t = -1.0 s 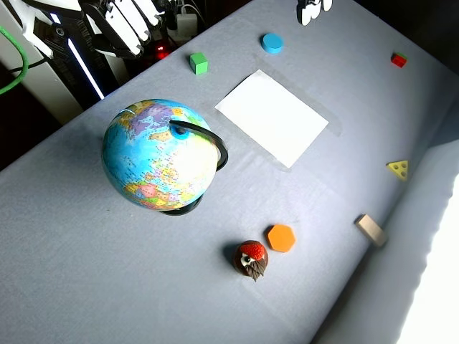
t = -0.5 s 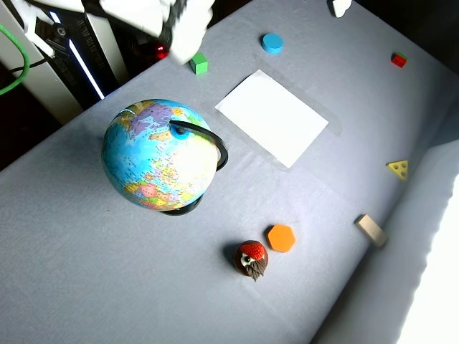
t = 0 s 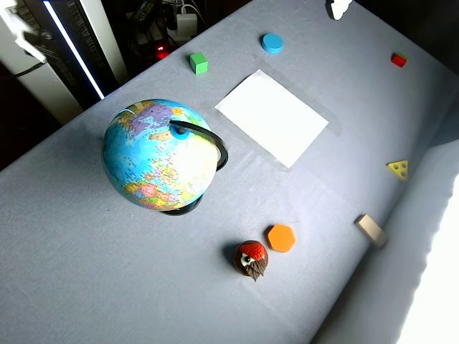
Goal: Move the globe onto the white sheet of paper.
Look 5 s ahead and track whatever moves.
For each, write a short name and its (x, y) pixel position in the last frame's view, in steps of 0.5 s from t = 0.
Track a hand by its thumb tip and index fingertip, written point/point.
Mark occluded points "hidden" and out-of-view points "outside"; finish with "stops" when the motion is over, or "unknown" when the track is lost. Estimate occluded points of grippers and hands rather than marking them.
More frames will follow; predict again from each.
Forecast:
globe on black stand: (164, 156) (164, 156) (164, 156) (164, 156) (164, 156) (164, 156) (165, 155) (169, 154) (199, 138) (236, 117) (258, 102)
left robot hand: outside (100, 11)/(135, 19) (65, 82)/(109, 89) (54, 128)/(92, 125) (82, 153)/(123, 162) (100, 158)/(142, 171) (118, 164)/(160, 181) (133, 169)/(174, 186) (160, 157)/(197, 172) (193, 140)/(223, 153) (210, 128)/(236, 140)
right robot hand: (294, 0)/(336, 19) (271, 21)/(324, 42) (250, 42)/(302, 67) (232, 55)/(283, 82) (212, 72)/(260, 94) (212, 76)/(260, 95) (212, 79)/(259, 96) (212, 83)/(257, 98) (206, 87)/(252, 103) stops

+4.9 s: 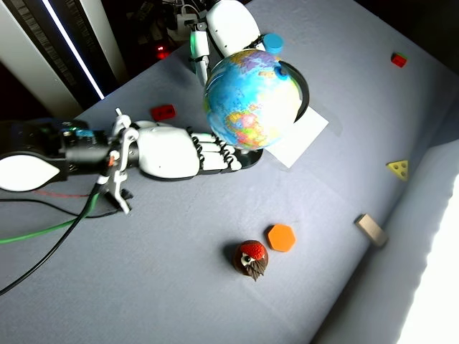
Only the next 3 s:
globe on black stand: (255, 105) (268, 90) (283, 73) (292, 74) (287, 78) stops
left robot hand: (208, 130)/(235, 143) (219, 116)/(242, 128) (238, 102)/(260, 110) (244, 100)/(267, 111) (231, 106)/(255, 120) (182, 103)/(228, 129) (157, 86)/(206, 116)
right robot hand: (206, 87)/(252, 103) (205, 86)/(252, 102) (204, 82)/(249, 99) (207, 80)/(252, 97) (199, 77)/(245, 96) (182, 73)/(232, 95) (158, 71)/(215, 96)

